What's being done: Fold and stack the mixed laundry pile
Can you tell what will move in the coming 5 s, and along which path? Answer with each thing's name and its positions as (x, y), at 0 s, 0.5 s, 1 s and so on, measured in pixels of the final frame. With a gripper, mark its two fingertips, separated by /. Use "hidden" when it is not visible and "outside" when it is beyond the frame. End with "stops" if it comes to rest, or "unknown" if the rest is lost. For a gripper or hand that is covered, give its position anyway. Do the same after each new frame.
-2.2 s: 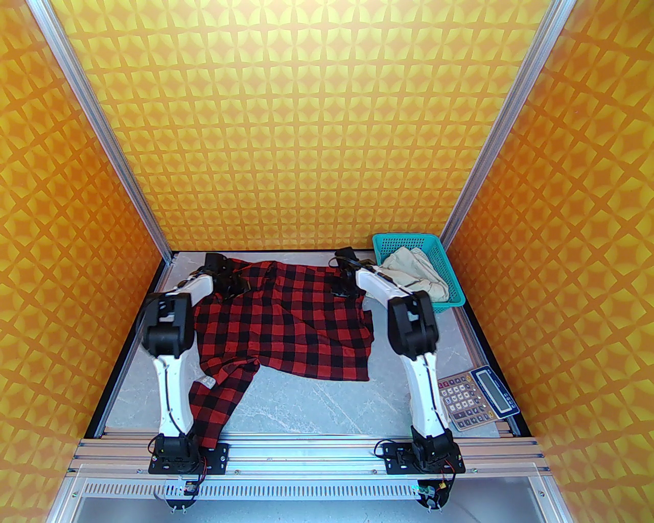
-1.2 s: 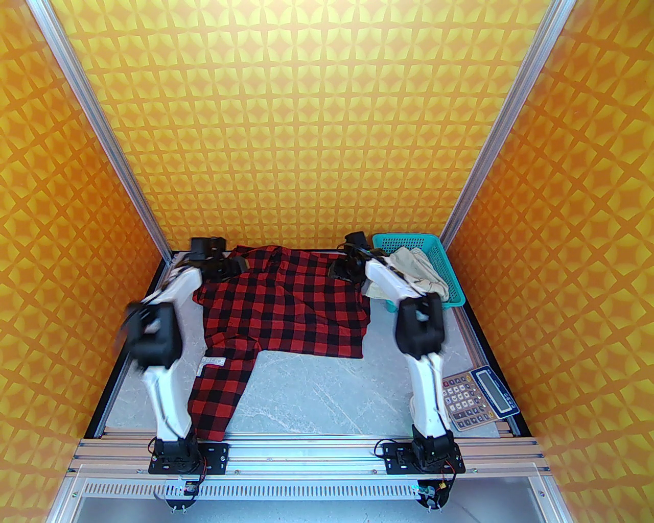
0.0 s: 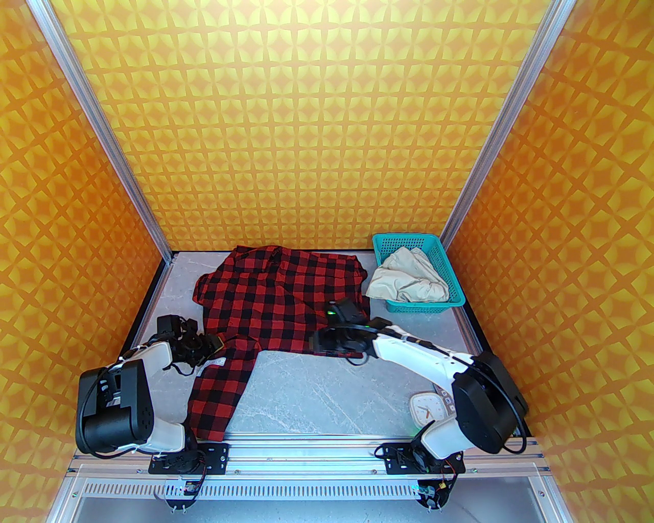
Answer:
red and black plaid shirt: (274, 311) (274, 311) (273, 313) (272, 316) (272, 318) (272, 318) (273, 323) (274, 325) (273, 320) (273, 313) (274, 308)
left gripper: (220, 335)/(225, 347) (219, 338)/(220, 340) (218, 338)/(219, 340) (218, 349)/(219, 351) (217, 354)/(218, 357) (216, 352)/(217, 354) (216, 352)/(217, 354) (215, 352)/(216, 354) (213, 343)/(214, 345) (212, 326)/(213, 328) (217, 308)/(216, 312)
right gripper: (314, 336)/(313, 350) (344, 342)/(355, 354) (352, 347)/(358, 355) (356, 354)/(359, 358) (359, 356)/(360, 358) (360, 352)/(361, 354) (360, 366)/(366, 372) (359, 373)/(363, 377) (357, 353)/(359, 356) (357, 333)/(358, 335) (358, 321)/(359, 323)

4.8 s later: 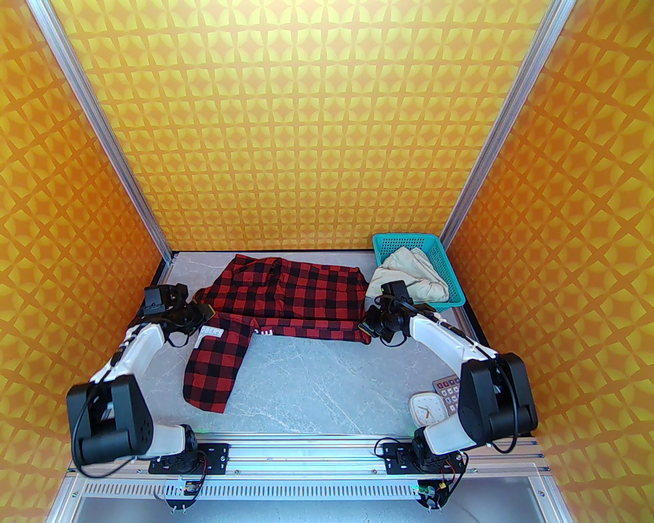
left gripper: (214, 312)/(215, 314) (222, 303)/(219, 309) (231, 294)/(223, 304) (226, 311)/(222, 322) (224, 327)/(218, 340) (227, 340)/(218, 350) (236, 336)/(235, 338) (252, 277)/(252, 281) (241, 260)/(242, 271) (232, 287)/(229, 298) (227, 304)/(221, 315)
right gripper: (359, 325)/(360, 327) (357, 315)/(359, 318) (355, 304)/(359, 310) (339, 306)/(345, 313) (329, 302)/(335, 310) (329, 302)/(332, 311) (326, 316)/(326, 328) (301, 311)/(302, 323) (267, 300)/(269, 312) (256, 306)/(263, 316) (256, 305)/(263, 313)

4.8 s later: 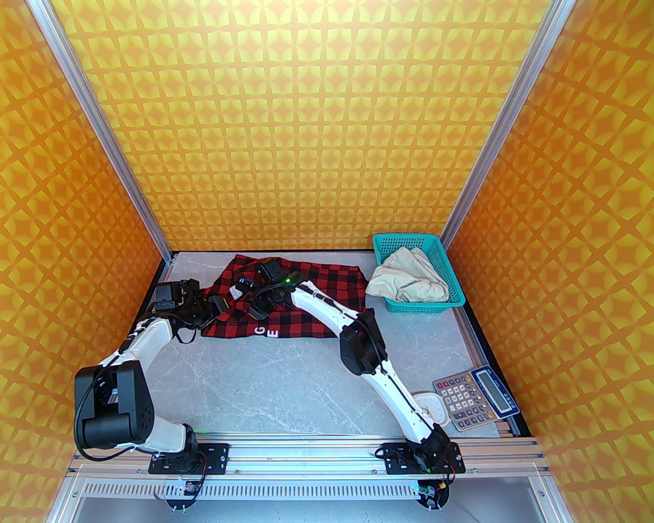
right gripper: (249, 311)/(259, 319) (265, 297)/(271, 303) (281, 284)/(283, 288) (286, 283)/(287, 289) (284, 291)/(286, 301) (275, 307)/(281, 316) (281, 320)/(290, 325) (291, 315)/(296, 318) (305, 306)/(309, 309) (321, 297)/(324, 300) (335, 290)/(337, 295)

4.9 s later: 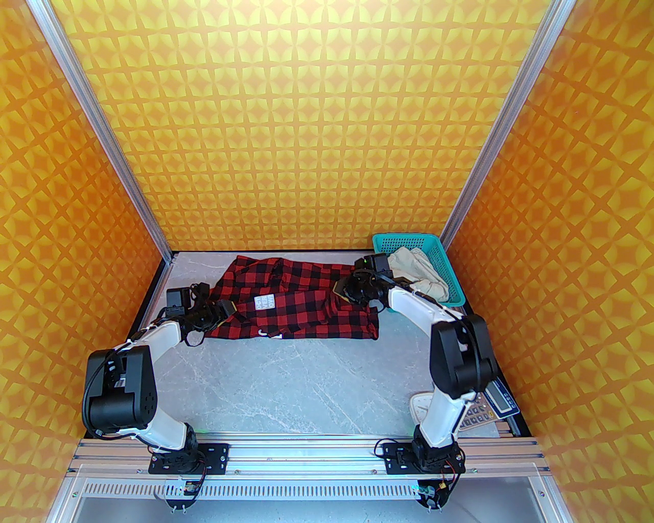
red and black plaid shirt: (288, 300) (288, 300) (288, 300) (288, 300) (288, 300) (288, 300) (288, 301) (291, 323) (292, 335) (292, 342) (293, 344)
left gripper: (235, 307)/(229, 318) (236, 308)/(230, 318) (237, 308)/(231, 319) (236, 306)/(230, 316) (238, 301)/(233, 311) (250, 293)/(247, 303) (259, 298)/(255, 305) (254, 328)/(250, 335) (254, 326)/(251, 333) (260, 325)/(257, 333) (267, 320)/(265, 328)
right gripper: (334, 289)/(336, 293) (337, 296)/(340, 300) (341, 303)/(344, 307) (345, 300)/(347, 303) (348, 301)/(349, 305) (345, 302)/(349, 308) (330, 306)/(333, 310) (331, 327)/(334, 331) (331, 330)/(334, 335) (329, 332)/(332, 338) (325, 330)/(327, 336)

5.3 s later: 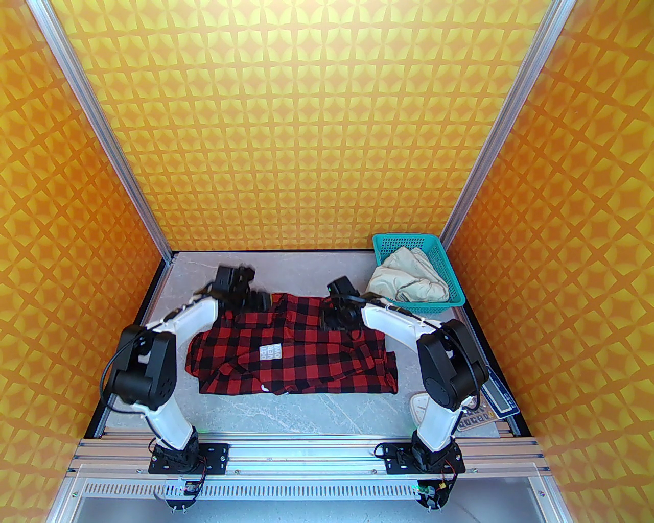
left gripper: (270, 298)/(268, 308) (287, 290)/(282, 302) (282, 292)/(279, 296) (278, 281)/(273, 288) (284, 290)/(276, 299) (286, 306)/(279, 311) (276, 293)/(273, 295) (265, 289)/(263, 295) (252, 300)/(250, 311) (249, 305)/(247, 315) (253, 289)/(252, 293)
right gripper: (321, 319)/(323, 328) (332, 305)/(333, 316) (331, 315)/(333, 323) (330, 320)/(332, 326) (330, 321)/(332, 327) (330, 321)/(332, 327) (330, 321)/(332, 327) (329, 318)/(331, 325) (327, 313)/(328, 322) (318, 310)/(319, 320) (311, 302)/(313, 313)

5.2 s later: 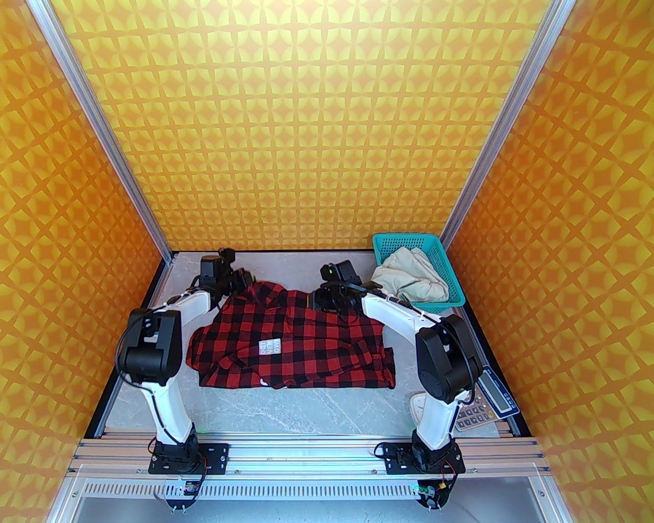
red and black plaid shirt: (290, 340) (289, 337) (289, 338) (289, 338) (278, 339) (272, 341) stops
left gripper: (254, 278)/(254, 280) (265, 251)/(266, 253) (256, 281)/(256, 292) (236, 321)/(233, 328) (219, 330)/(216, 335) (207, 323)/(204, 329) (224, 308)/(220, 315) (228, 307)/(224, 314) (227, 310)/(223, 316) (226, 314)/(223, 319) (233, 308)/(230, 314)
right gripper: (311, 297)/(312, 308) (312, 293)/(313, 304) (333, 314)/(334, 323) (330, 332)/(332, 338) (343, 354)/(346, 359) (345, 352)/(349, 359) (342, 310)/(347, 315) (342, 298)/(346, 301) (343, 294)/(346, 297) (343, 291)/(345, 293) (341, 312)/(345, 319)

